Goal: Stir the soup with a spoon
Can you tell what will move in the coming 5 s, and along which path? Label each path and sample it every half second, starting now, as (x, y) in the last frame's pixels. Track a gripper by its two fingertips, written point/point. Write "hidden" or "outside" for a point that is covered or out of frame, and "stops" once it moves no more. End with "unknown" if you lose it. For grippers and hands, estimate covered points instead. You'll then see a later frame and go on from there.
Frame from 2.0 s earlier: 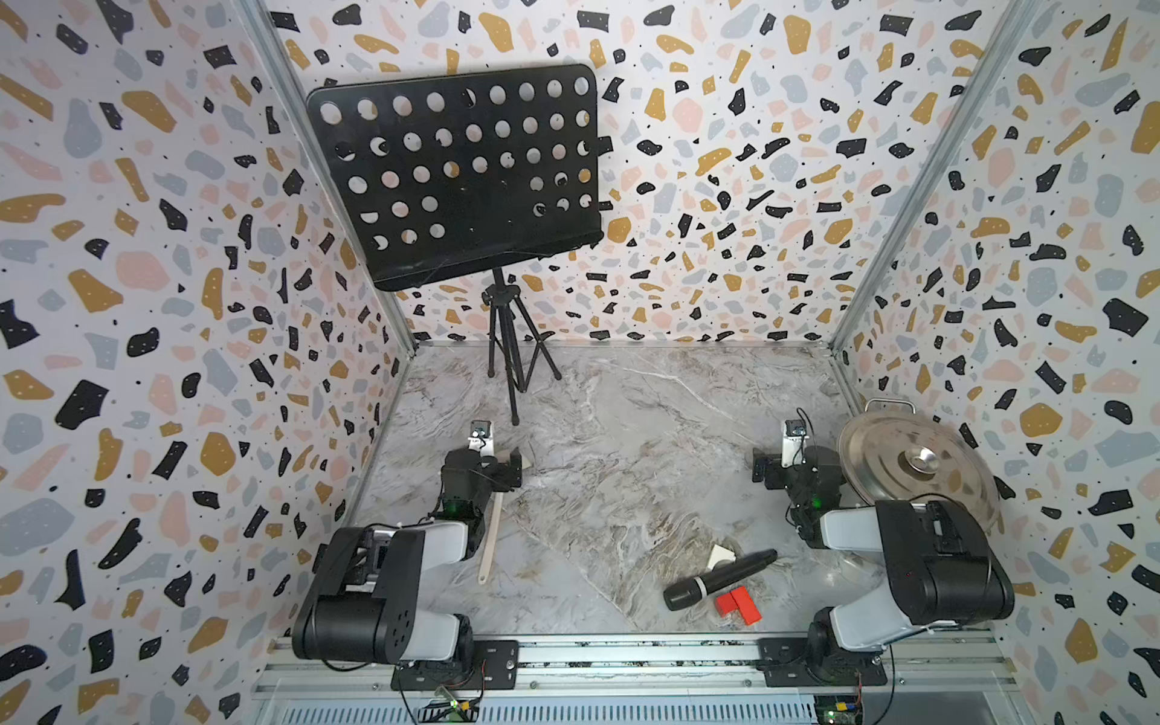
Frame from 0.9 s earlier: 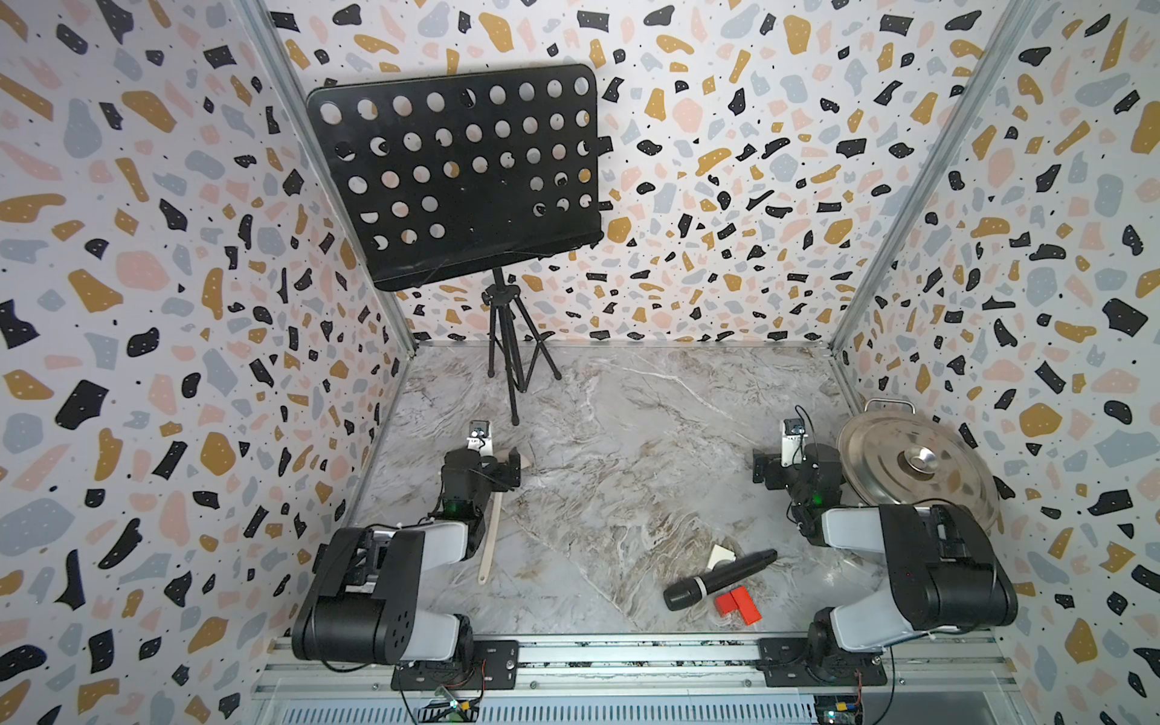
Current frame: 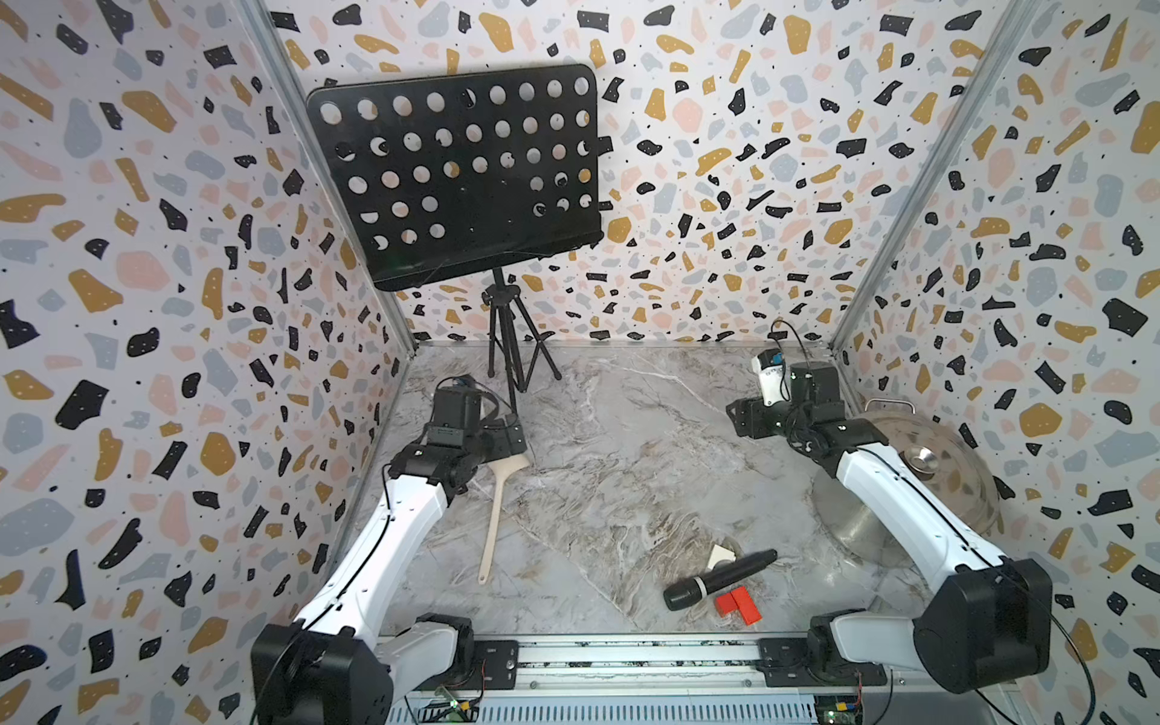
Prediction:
steel stock pot: (894, 488) (894, 488) (894, 488) (894, 488) (888, 479) (871, 461) (846, 448) (799, 447) (701, 437) (633, 450) (633, 453)
round steel pot lid: (919, 466) (919, 466) (919, 466) (919, 466) (915, 457) (897, 438) (865, 423) (819, 425) (712, 411) (634, 433) (634, 437)
robot's left gripper: (475, 441)/(523, 430) (552, 484)/(594, 490) (563, 499)/(601, 498) (562, 500)/(601, 497) (564, 502)/(603, 500) (562, 502)/(602, 502) (551, 510)/(591, 513) (522, 504)/(569, 509) (446, 489)/(506, 486) (421, 494)/(485, 488) (436, 494)/(497, 488)
robot's right gripper: (730, 408)/(763, 403) (805, 374)/(849, 379) (874, 380)/(906, 398) (867, 386)/(889, 404) (865, 386)/(879, 400) (826, 379)/(832, 386) (774, 396)/(777, 399) (739, 414)/(743, 416) (641, 436)/(644, 435) (589, 493)/(592, 490) (590, 493)/(603, 480)

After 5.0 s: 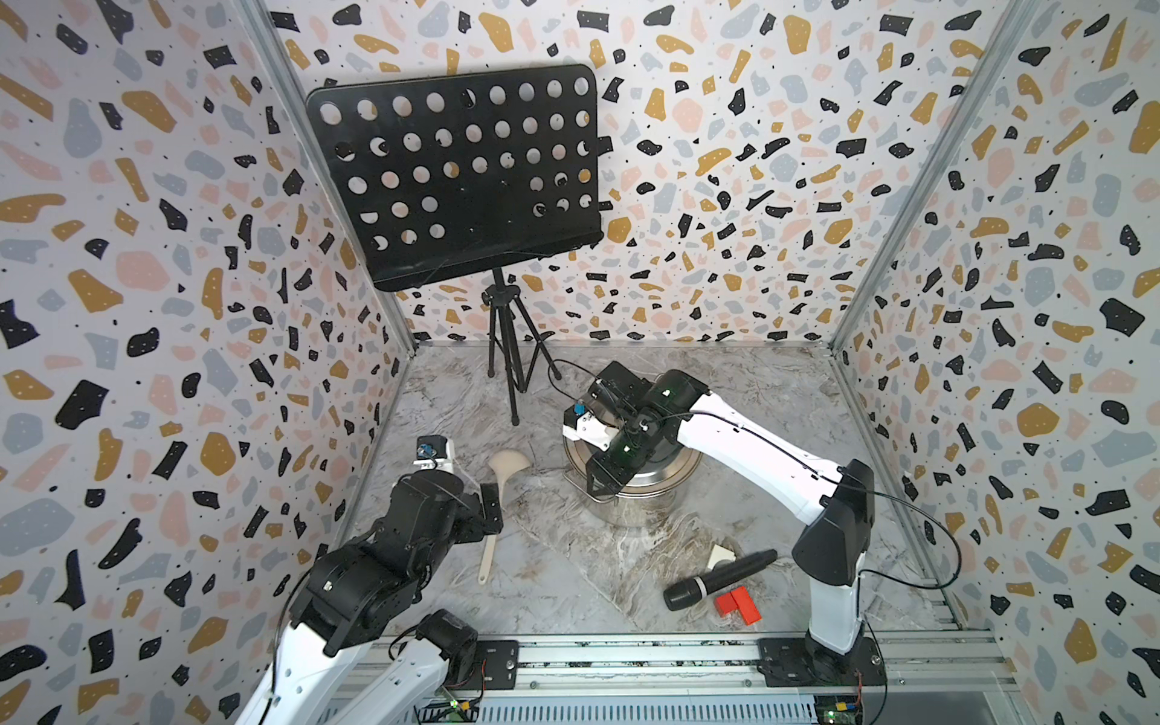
round steel pot lid: (634, 437) (634, 437) (634, 437) (634, 437) (633, 434) (686, 406) (812, 385) (798, 428) (788, 439) stops
robot's left gripper: (436, 494)/(496, 488) (447, 496)/(506, 491) (459, 499)/(516, 497) (461, 501)/(519, 498) (461, 501)/(518, 499) (461, 502)/(518, 500) (461, 508)/(518, 505) (459, 517)/(515, 507) (462, 511)/(517, 500) (476, 517)/(529, 508) (482, 515)/(523, 508)
robot's right gripper: (590, 493)/(603, 480) (615, 456)/(652, 427) (617, 446)/(655, 421) (620, 436)/(648, 418) (624, 433)/(647, 418) (645, 380)/(671, 369) (808, 382)/(839, 388) (789, 420)/(815, 426) (778, 429)/(802, 435) (773, 427)/(805, 436) (784, 387)/(826, 399)

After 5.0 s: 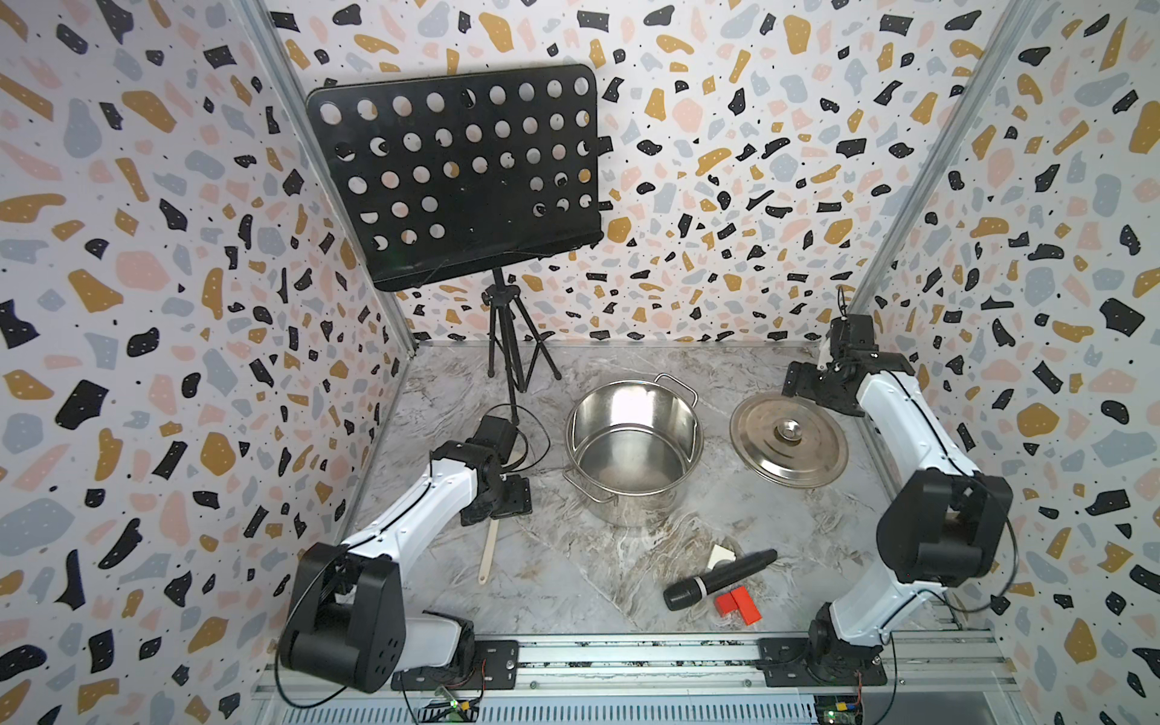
cream ladle spoon: (498, 506) (498, 506) (500, 504) (488, 487) (488, 435) (575, 411) (611, 405) (612, 406) (622, 411) (647, 422) (662, 432)
robot's left gripper: (482, 515)/(523, 508) (488, 504)/(516, 497) (498, 500)/(508, 497) (479, 493)/(483, 491) (486, 427)/(488, 424) (598, 403)/(599, 400) (617, 408)/(618, 405) (617, 412)/(619, 409) (603, 428)/(616, 403) (486, 459)/(534, 442) (472, 477)/(525, 466)
robot's right gripper: (784, 387)/(826, 399) (758, 412)/(793, 419) (740, 441)/(771, 445) (726, 435)/(754, 432) (682, 446)/(696, 419) (657, 478)/(656, 442) (631, 464)/(632, 436) (616, 470)/(616, 452) (614, 449)/(615, 445) (655, 403)/(657, 399) (665, 396)/(668, 394)

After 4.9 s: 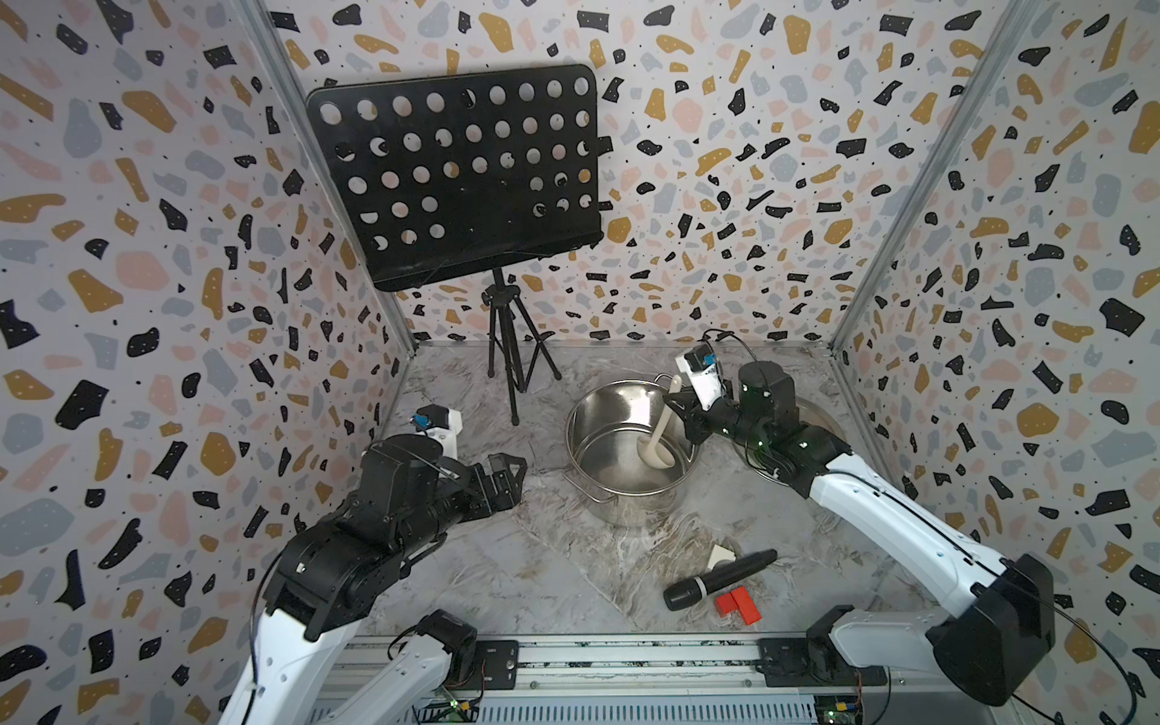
cream ladle spoon: (663, 428) (655, 448) (616, 438) (612, 418) (662, 404) (658, 435) (610, 443) (618, 410) (672, 415) (651, 451) (598, 446)
robot's right gripper: (664, 397)/(666, 395) (654, 426)/(657, 423) (594, 429)/(596, 426) (598, 382)/(600, 379) (667, 369)/(669, 368) (668, 412)/(670, 410) (593, 424)/(595, 421) (603, 377)/(605, 374) (672, 382)/(674, 380) (647, 433)/(649, 431) (587, 418)/(589, 415)

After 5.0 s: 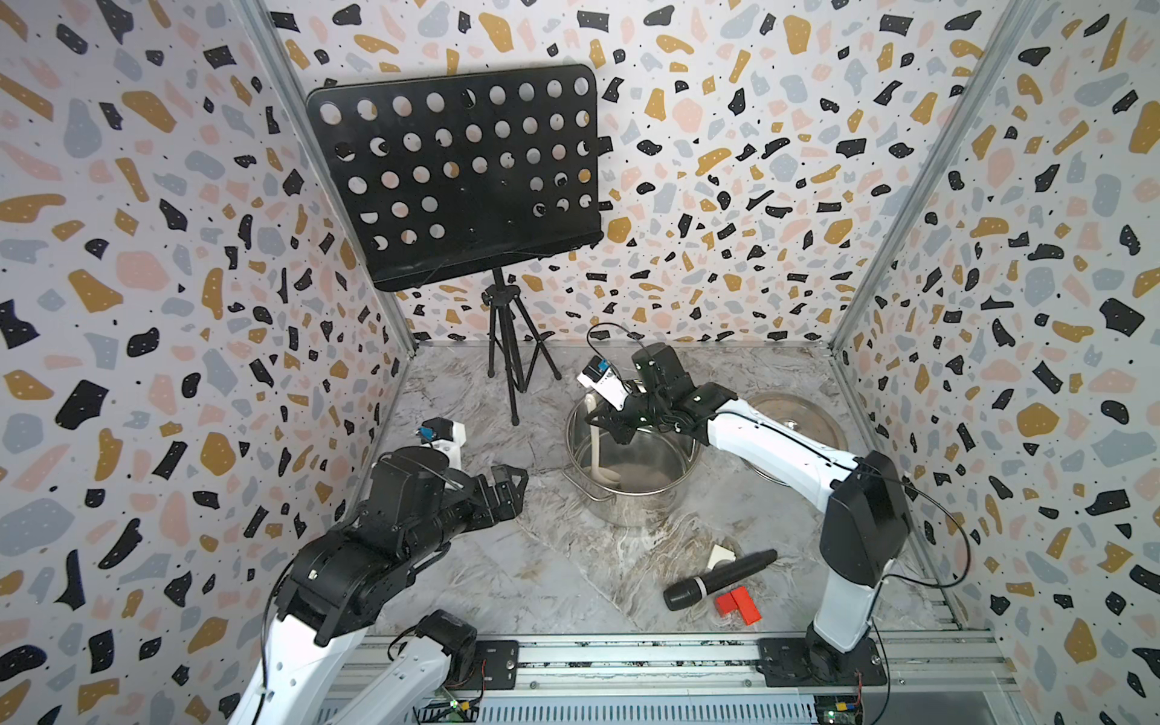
cream ladle spoon: (598, 446) (640, 436) (672, 433) (624, 447) (596, 427) (655, 416) (665, 438) (621, 447) (615, 420) (661, 419) (649, 444)
robot's right gripper: (587, 418)/(589, 415) (634, 374)/(637, 372) (672, 407)/(674, 405) (617, 434)/(619, 431) (584, 398)/(586, 395) (656, 372)/(658, 371) (672, 418)/(674, 416) (607, 431)/(609, 429) (599, 390)/(601, 388) (669, 380)/(672, 378) (659, 426)/(661, 424)

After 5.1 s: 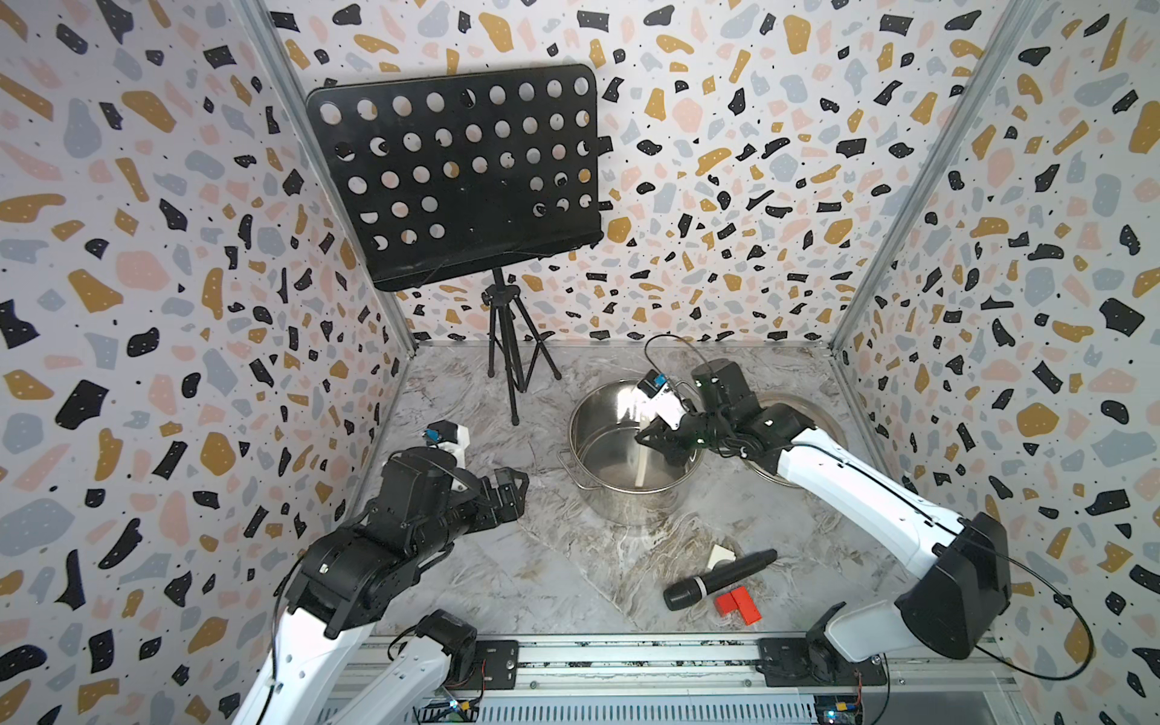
cream ladle spoon: (640, 451) (606, 436) (633, 415) (671, 437) (618, 453) (600, 438) (652, 408) (667, 438) (608, 454) (619, 429) (660, 408)
robot's left gripper: (475, 491)/(527, 479) (472, 494)/(524, 482) (466, 500)/(519, 488) (455, 498)/(510, 485) (449, 495)/(504, 481) (447, 494)/(503, 480) (447, 495)/(502, 481) (455, 492)/(510, 478) (462, 488)/(516, 475) (461, 496)/(515, 484) (459, 499)/(512, 486)
robot's right gripper: (638, 438)/(639, 435) (586, 411)/(588, 408) (641, 377)/(644, 376) (673, 415)/(676, 414) (613, 441)/(614, 438) (586, 409)/(588, 406) (652, 377)/(654, 375) (668, 417)/(670, 415) (597, 437)/(599, 434) (599, 391)/(601, 389) (664, 388)/(667, 386)

